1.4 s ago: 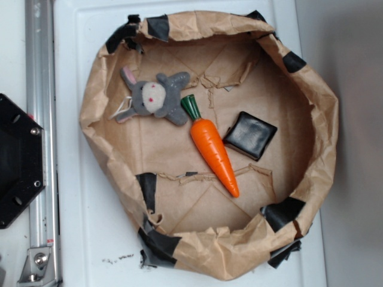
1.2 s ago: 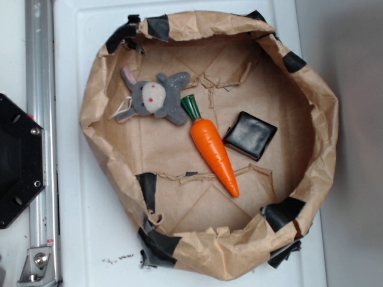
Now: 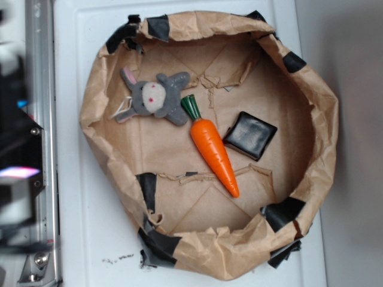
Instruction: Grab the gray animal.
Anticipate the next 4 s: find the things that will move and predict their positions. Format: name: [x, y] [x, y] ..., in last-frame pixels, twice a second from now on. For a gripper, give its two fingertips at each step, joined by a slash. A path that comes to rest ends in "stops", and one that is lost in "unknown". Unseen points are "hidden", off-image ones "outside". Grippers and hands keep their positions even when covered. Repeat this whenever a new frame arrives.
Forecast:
gray plush bunny: [156, 97] hidden hidden hidden hidden [154, 94] hidden [194, 130] [209, 133]
black robot gripper: outside [163, 67]/[153, 127] [165, 72]/[155, 127] [168, 77]/[158, 128] [165, 78]/[157, 121] [164, 84]/[159, 110] [182, 99]/[175, 127] [201, 111]/[194, 142] [221, 115]/[213, 151]

